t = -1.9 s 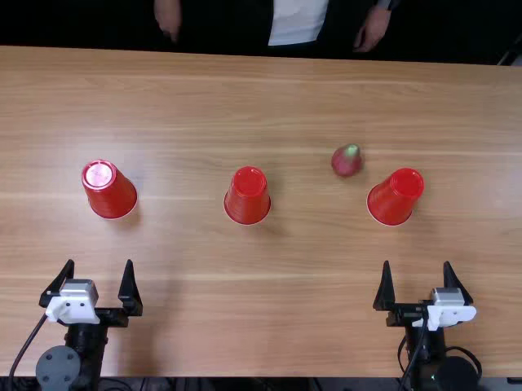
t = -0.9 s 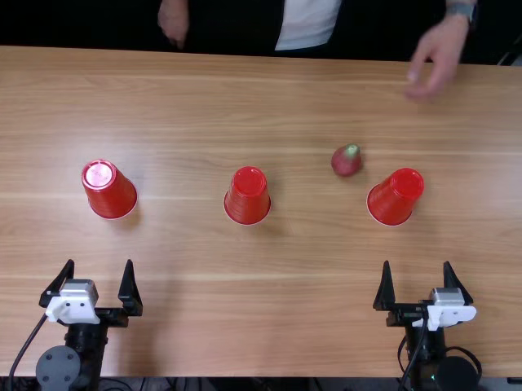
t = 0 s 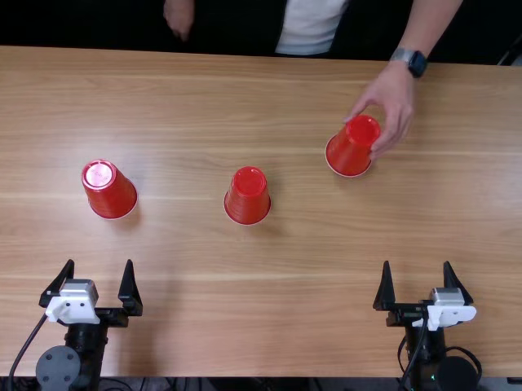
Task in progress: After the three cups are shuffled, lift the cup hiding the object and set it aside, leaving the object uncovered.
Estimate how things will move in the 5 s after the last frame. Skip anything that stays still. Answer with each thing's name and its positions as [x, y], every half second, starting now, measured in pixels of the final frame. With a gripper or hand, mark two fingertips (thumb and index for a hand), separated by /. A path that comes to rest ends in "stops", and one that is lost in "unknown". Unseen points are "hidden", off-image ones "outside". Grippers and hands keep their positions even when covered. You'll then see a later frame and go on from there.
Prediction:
red plastic cup: [109, 190] [109, 190] [109, 193] [114, 196] [193, 199] [244, 200] [243, 200] [243, 200] [320, 228] [352, 226] [361, 211]
red plastic cup: [247, 196] [247, 196] [246, 197] [240, 197] [161, 188] [110, 182] stops
red plastic cup: [352, 147] [380, 193] [383, 198] [383, 200] [383, 200] [383, 200] [383, 200] [383, 200] [309, 183] [274, 184] [260, 192]
hand on the left: [185, 40]/[178, 36] [184, 38]/[178, 34] [148, 88]/[140, 106] [118, 139]/[109, 178] [192, 144]/[194, 179] [239, 143]/[251, 173] [195, 88]/[202, 104] [229, 131]/[238, 154] [325, 181]/[338, 208] [310, 154]/[318, 173] [252, 101]/[253, 110]
hand on the right: [346, 121]/[372, 152] [374, 169]/[403, 200] [307, 159]/[321, 190] [233, 145]/[231, 177] [168, 142]/[143, 165] [124, 135]/[88, 146] [253, 95]/[242, 111] [362, 138]/[374, 164] [324, 143]/[314, 161] [322, 112]/[308, 123] [342, 75]/[336, 80]

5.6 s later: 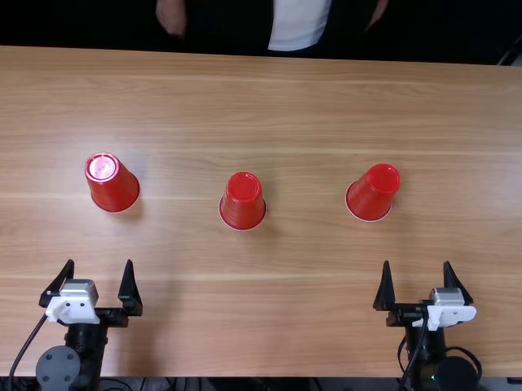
hand on the left: [182, 37]/[175, 35] [175, 42]/[169, 41] [168, 46]/[162, 46] [170, 48]/[164, 50] [185, 47]/[179, 51] [190, 48]/[184, 51] stops
hand on the right: [366, 29]/[369, 29] [354, 37]/[355, 39] [341, 45]/[340, 48] [337, 49]/[335, 54] [349, 48]/[348, 53] [351, 53]/[349, 57] stops
robot's left gripper: [75, 260]/[130, 260] [66, 256]/[124, 257] [45, 239]/[110, 236] [33, 251]/[102, 247] [27, 258]/[98, 255] [31, 256]/[100, 254] [31, 256]/[100, 253] [34, 251]/[102, 249] stops
robot's right gripper: [387, 260]/[445, 260] [402, 258]/[467, 259] [427, 249]/[496, 253] [426, 251]/[494, 255] [399, 247]/[463, 244] [383, 251]/[444, 245] [346, 221]/[404, 205] [279, 202]/[330, 177] [240, 206]/[286, 176] [223, 201]/[266, 173] [218, 201]/[260, 174]

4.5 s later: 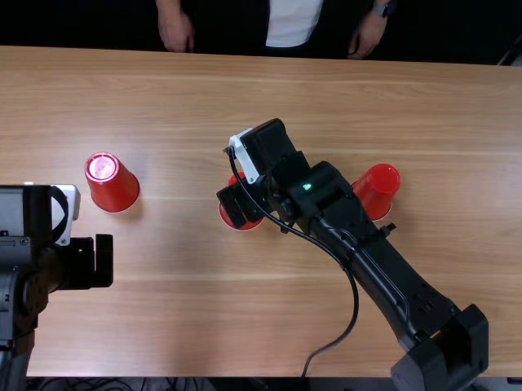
red plastic cup: [242, 201] [242, 201] [242, 201] [241, 196] [239, 191] [245, 180] [284, 201] [302, 237] [302, 251] stops
robot's right gripper: [222, 201]/[265, 173] [217, 200]/[259, 173] [215, 202]/[255, 176] [222, 202]/[250, 184] [224, 201]/[248, 185] [234, 180]/[262, 162] [283, 204]/[312, 189] [288, 234]/[316, 220] [286, 247]/[320, 231] [283, 245]/[325, 224] [322, 219]/[374, 203]

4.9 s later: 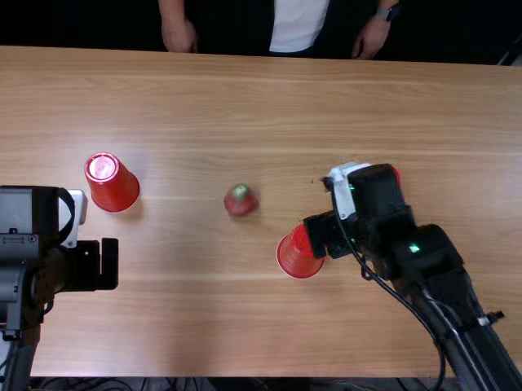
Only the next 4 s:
robot's left gripper: [45, 256]/[110, 255] [41, 245]/[108, 243] [42, 258]/[108, 254] [54, 294]/[115, 287] [59, 301]/[117, 295] [56, 266]/[116, 263] [68, 259]/[124, 257] stops
robot's right gripper: [307, 224]/[355, 206] [363, 231]/[421, 222] [400, 267]/[461, 267] [408, 305]/[470, 310] [406, 313]/[467, 318] [418, 275]/[483, 281] [404, 256]/[462, 262] [401, 257]/[458, 263] [401, 257]/[458, 263]

